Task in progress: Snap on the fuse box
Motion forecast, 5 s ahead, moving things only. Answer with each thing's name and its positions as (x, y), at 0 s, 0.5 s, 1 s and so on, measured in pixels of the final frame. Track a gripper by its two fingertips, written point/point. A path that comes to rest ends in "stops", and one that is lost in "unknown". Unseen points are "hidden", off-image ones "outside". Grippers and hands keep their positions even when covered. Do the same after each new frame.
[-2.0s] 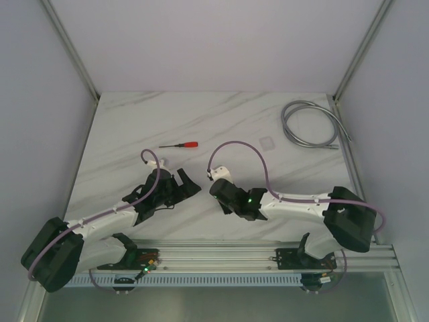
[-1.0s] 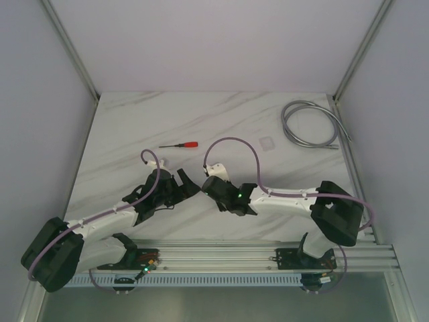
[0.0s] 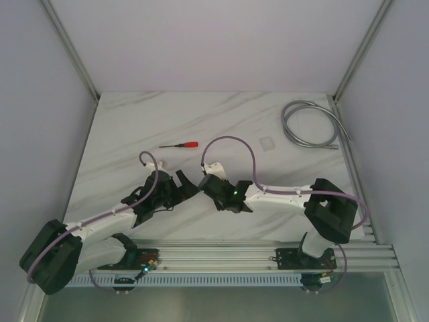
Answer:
robot's left gripper: (183, 197)/(198, 189) (182, 197)/(198, 189) (180, 196)/(195, 188) (176, 195)/(192, 187) (174, 197)/(190, 187) (173, 197)/(190, 187) (174, 197)/(190, 188) (175, 197)/(191, 188) (183, 190)/(196, 184) (198, 180)/(206, 178) (204, 178)/(209, 177)
robot's right gripper: (221, 202)/(222, 202) (221, 201)/(222, 201) (217, 208)/(225, 204) (215, 186)/(223, 183) (215, 184)/(224, 181) (214, 183)/(220, 181) (215, 183)/(220, 181) (216, 183)/(220, 182) (214, 176)/(218, 176) (209, 170)/(214, 170) (207, 172)/(212, 172)

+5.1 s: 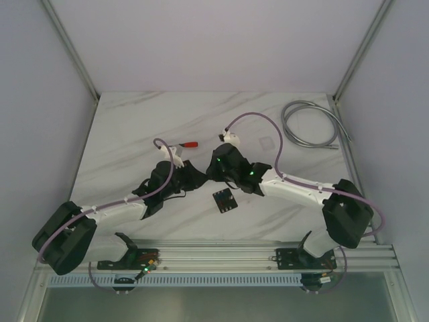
small red fuse: hidden hidden (209, 174) (212, 177) (216, 185) (220, 191) hidden hidden hidden hidden hidden
robot's left gripper: (205, 177)/(209, 176) (208, 177)/(209, 177) (210, 176)/(210, 176) (212, 179)/(212, 179) (219, 189)/(219, 189) (221, 194)/(221, 194) (220, 190)/(221, 194) (195, 186)/(209, 189) (189, 192)/(205, 190) (184, 195)/(200, 190) (184, 196)/(200, 190)
robot's right gripper: (207, 172)/(211, 172) (207, 173)/(211, 173) (210, 177)/(218, 177) (225, 176)/(233, 170) (221, 191)/(224, 183) (221, 192)/(221, 189) (222, 191)/(222, 190) (226, 194)/(226, 194) (228, 201)/(228, 201) (224, 199)/(224, 199) (223, 200)/(223, 200)

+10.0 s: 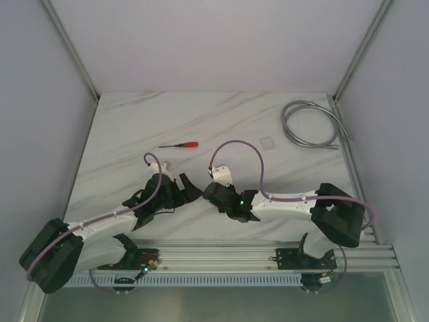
robot's left gripper: (186, 198)/(202, 192) (186, 199)/(202, 193) (186, 199)/(202, 193) (184, 195)/(200, 189) (180, 194)/(196, 188) stops
robot's right gripper: (222, 199)/(223, 199) (223, 200)/(224, 199) (217, 195)/(217, 195) (217, 197)/(218, 197) (221, 202)/(222, 202) (221, 203)/(222, 202) (225, 208)/(229, 205) (225, 206)/(228, 205) (226, 207)/(227, 207) (227, 208)/(227, 208) (220, 203)/(228, 199)

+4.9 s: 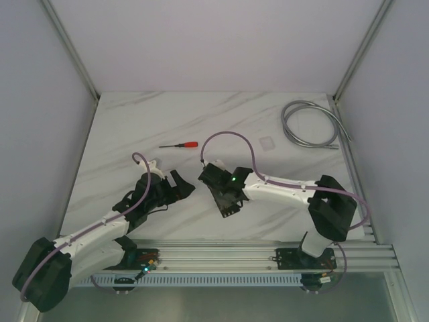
robot's right gripper: (222, 205)/(229, 202) (212, 184)/(224, 178) (211, 179)/(223, 174) (218, 178)/(230, 173) (229, 179)/(242, 174) (241, 185)/(256, 179) (244, 181)/(261, 177) (244, 182)/(262, 178) (245, 188)/(264, 184) (250, 189)/(270, 186) (250, 185)/(271, 182)

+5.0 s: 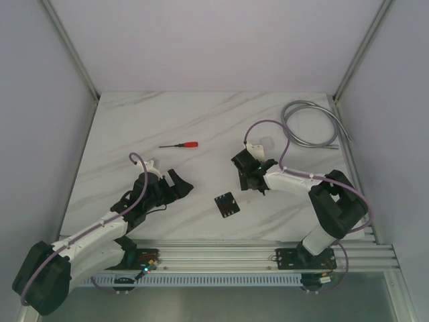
robot's left gripper: (176, 192)/(192, 186) (176, 192)/(192, 186) (176, 192)/(192, 186) (176, 192)/(192, 186) (177, 193)/(192, 186) (181, 194)/(196, 188) (196, 191)/(209, 190) (210, 182)/(217, 183) (213, 178)/(218, 178) (217, 177)/(217, 177) (216, 175)/(216, 175)
robot's right gripper: (250, 185)/(271, 182) (245, 181)/(265, 179) (243, 183)/(253, 182) (242, 182)/(248, 182) (241, 182)/(247, 182) (242, 183)/(247, 183) (231, 174)/(235, 174) (220, 171)/(224, 172) (216, 173)/(220, 173) (214, 172)/(219, 173) (222, 166)/(233, 164)

